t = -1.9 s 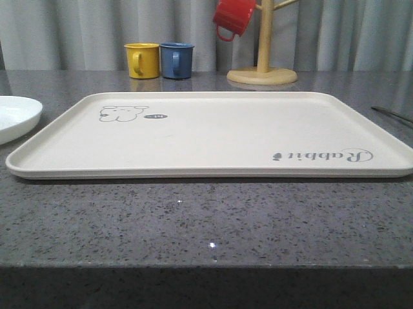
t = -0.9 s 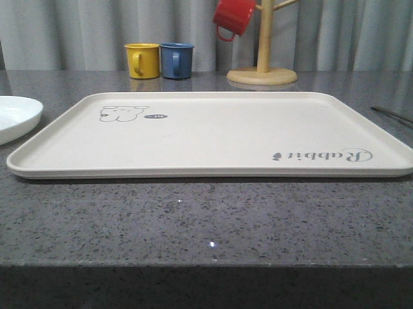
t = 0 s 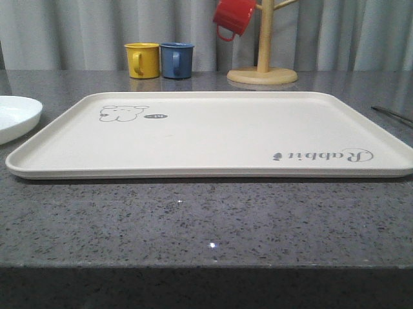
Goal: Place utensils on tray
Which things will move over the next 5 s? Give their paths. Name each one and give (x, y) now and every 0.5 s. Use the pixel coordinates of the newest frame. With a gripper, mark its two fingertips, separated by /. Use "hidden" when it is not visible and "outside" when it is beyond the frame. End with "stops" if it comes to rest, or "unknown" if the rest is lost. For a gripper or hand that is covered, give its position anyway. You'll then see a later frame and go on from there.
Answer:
white plate: (17, 117) (17, 117) (17, 117) (17, 117) (17, 117) (17, 117) (17, 117) (28, 104) (47, 80) (66, 57) (141, 90)
robot's left gripper: outside outside outside outside outside outside outside/(13, 121) outside/(16, 134) (5, 123)/(7, 124) (54, 8)/(56, 9) (205, 89)/(207, 90)

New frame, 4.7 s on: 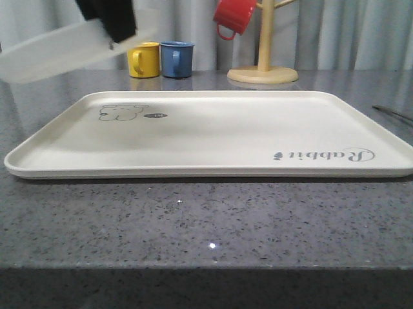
white plate: (74, 48) (167, 107) (170, 115) (172, 116) (174, 123) stops
robot's left gripper: (130, 28)/(131, 29) (211, 104)/(212, 105) (226, 114)/(227, 114) (228, 116)/(233, 118) (234, 94)/(259, 101) outside outside outside outside outside outside

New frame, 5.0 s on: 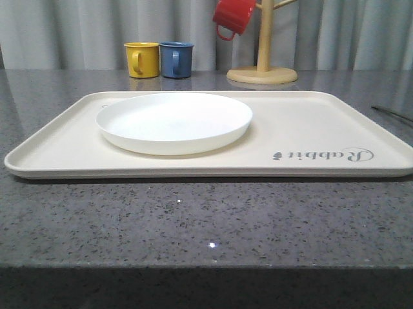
metal fork: (395, 115) (395, 115) (395, 115) (395, 115) (395, 113) (395, 97) (377, 81) (336, 93) (287, 120) (283, 129) (283, 130)
robot's right gripper: outside outside (401, 122)/outside (412, 130)/outside outside outside (400, 66)/(408, 66) (279, 92)/(286, 92) (277, 112)/(284, 112) (276, 120)/(283, 120) (272, 122)/(286, 122)

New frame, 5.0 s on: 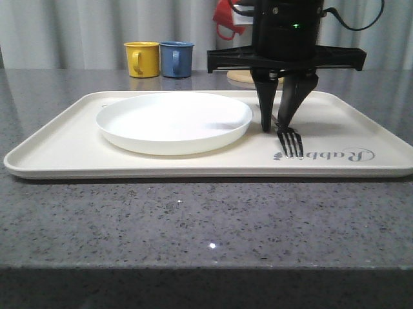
robot's right gripper: (271, 122)/(286, 122) (268, 84)/(294, 83) (279, 27)/(279, 27) outside outside outside outside outside outside outside outside

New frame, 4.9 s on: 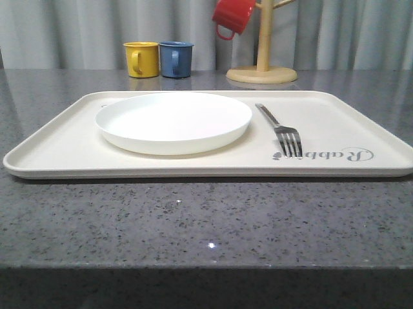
pair of metal chopsticks: hidden hidden (388, 59) (320, 103) (314, 130) stops
robot's right gripper: outside outside (401, 61)/outside (317, 96)/(330, 97) (310, 124)/(322, 125) (304, 123)/(326, 124) (305, 60)/(324, 61) (365, 40)/(365, 40) outside outside outside

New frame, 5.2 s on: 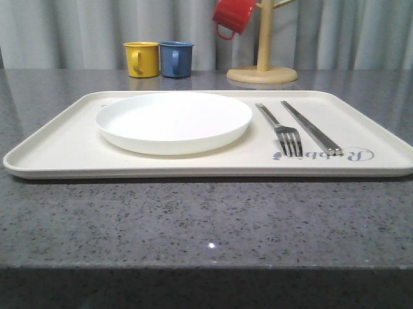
metal spoon: hidden hidden hidden hidden (392, 50) (365, 104) (356, 130) (354, 135) stops
robot's right gripper: outside outside outside outside (393, 49)/(400, 49) (341, 86)/(347, 87) (335, 114)/(341, 114) (334, 119)/(340, 119) (325, 110)/(341, 111) (356, 26)/(356, 26) outside

